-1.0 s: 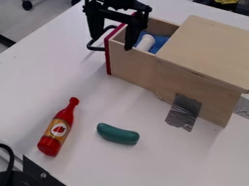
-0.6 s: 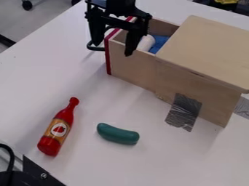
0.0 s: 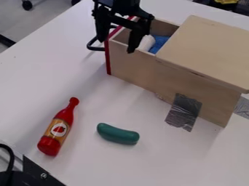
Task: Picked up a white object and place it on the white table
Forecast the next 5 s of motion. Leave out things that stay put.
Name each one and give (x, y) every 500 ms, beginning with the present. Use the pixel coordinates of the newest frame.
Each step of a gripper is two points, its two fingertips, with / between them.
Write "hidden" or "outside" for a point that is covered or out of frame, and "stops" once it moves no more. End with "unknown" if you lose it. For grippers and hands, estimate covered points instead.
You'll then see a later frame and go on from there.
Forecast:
white salt shaker: (143, 46) (143, 46) (143, 46) (143, 46) (143, 46) (143, 46) (139, 44) (136, 43) (130, 27) (120, 16) (98, 33)
wooden drawer with red front: (142, 54) (142, 54) (142, 54) (142, 54) (142, 54) (142, 54) (138, 51) (134, 48) stops
black robot gripper: (102, 42)/(130, 53) (109, 32)/(136, 42) (116, 25)/(143, 35) (117, 32)/(144, 41) (118, 38)/(144, 48) (119, 44)/(145, 54) (123, 44)/(144, 52) (127, 44)/(143, 51) (123, 27)/(139, 34) (113, 15)/(131, 20) (91, 32)/(109, 37)

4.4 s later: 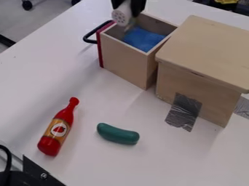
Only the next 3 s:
white salt shaker: (125, 12) (103, 29) (81, 46) (59, 63) (53, 73) (52, 82) (51, 90)
black robot gripper: (118, 11)/(135, 16) (95, 29)/(113, 34) (73, 46)/(91, 51) (51, 64)/(69, 68) (46, 74)/(64, 78) (44, 82)/(62, 86) (43, 90)/(60, 94)

